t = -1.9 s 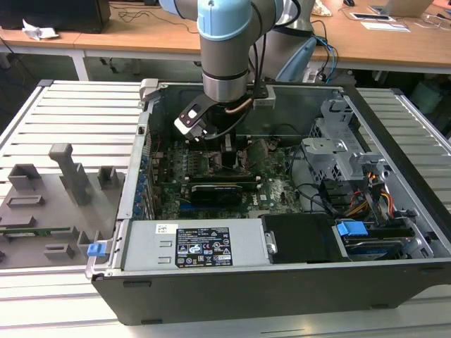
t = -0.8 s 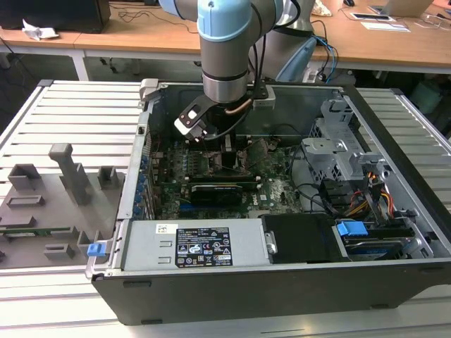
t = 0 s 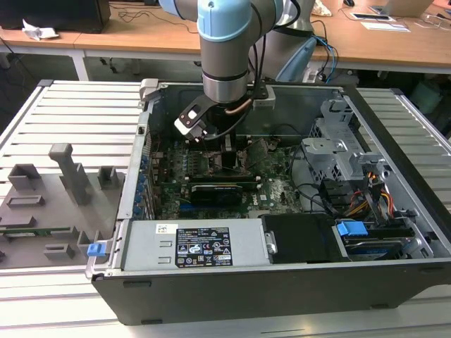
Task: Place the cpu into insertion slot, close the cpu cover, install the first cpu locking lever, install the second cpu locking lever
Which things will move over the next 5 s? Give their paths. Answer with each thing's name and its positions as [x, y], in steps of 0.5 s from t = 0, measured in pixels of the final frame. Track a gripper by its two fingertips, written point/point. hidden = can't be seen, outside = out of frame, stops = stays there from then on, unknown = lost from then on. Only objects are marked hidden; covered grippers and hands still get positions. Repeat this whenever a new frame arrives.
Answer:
gripper: [228, 172]/[226, 156] [228, 171]/[226, 155] [228, 170]/[226, 153] [227, 167]/[226, 155] [227, 158]/[227, 157] [227, 155]/[227, 155] [227, 154]/[227, 154] [230, 154]/[229, 154] [234, 150]/[234, 150] [238, 145]/[238, 144] [239, 143]/[239, 143]

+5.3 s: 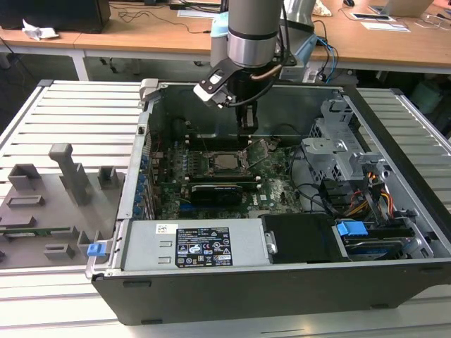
gripper: [242, 143]/[242, 143] [244, 142]/[244, 142] [247, 141]/[247, 141] [252, 141]/[252, 141] [255, 141]/[255, 141] [259, 142]/[259, 141] [262, 142]/[262, 142] [269, 143]/[269, 143] [273, 145]/[273, 145] [276, 147]/[276, 147] [276, 149]/[276, 149]

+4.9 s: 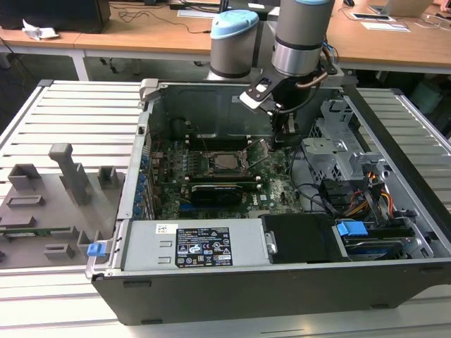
metal cpu cover: [256, 154] [254, 153] [252, 151] [244, 151] [236, 155] [227, 162] stops
gripper: [277, 149]/[276, 148] [274, 150]/[274, 149] [269, 150]/[269, 149] [256, 150]/[256, 150] [247, 150]/[247, 150] [241, 151]/[241, 151] [236, 152]/[236, 152] [233, 151]/[233, 151] [231, 151]/[231, 151] stops

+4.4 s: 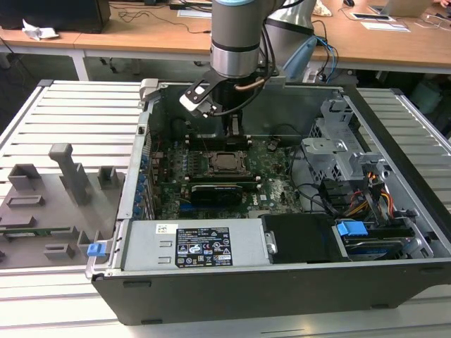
gripper: [230, 151]/[230, 151] [229, 151]/[229, 151] [229, 146]/[229, 146] [230, 140]/[230, 140] stops

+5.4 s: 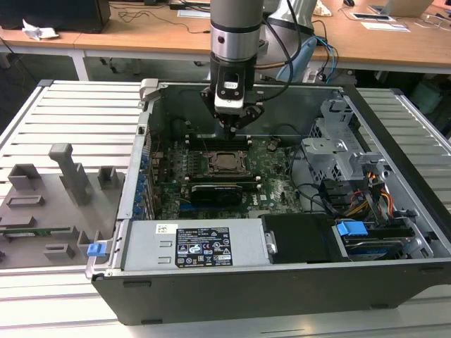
gripper: [229, 140]/[229, 139] [229, 140]/[228, 140] [228, 140]/[228, 140] [228, 139]/[228, 139] [228, 139]/[227, 139] [227, 139]/[227, 139] [227, 139]/[227, 139] [219, 139]/[218, 139] [209, 140]/[209, 140] [205, 140]/[205, 140] [201, 141]/[201, 141]

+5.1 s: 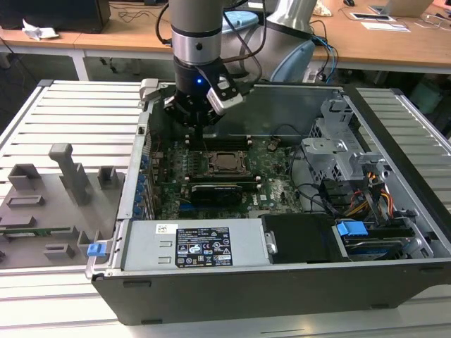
metal cpu locking lever: [204, 141] [204, 141] [204, 141] [204, 141] [205, 140] [206, 140] [211, 142] [217, 144] [223, 146] stops
gripper: [200, 141]/[200, 141] [193, 141]/[193, 141] [192, 140]/[192, 140] [192, 138]/[192, 138] [194, 137]/[194, 137] [199, 136]/[199, 136] [200, 136]/[199, 136] [203, 136]/[202, 136] [211, 137]/[210, 137] [219, 138]/[219, 138] [219, 138]/[219, 138]

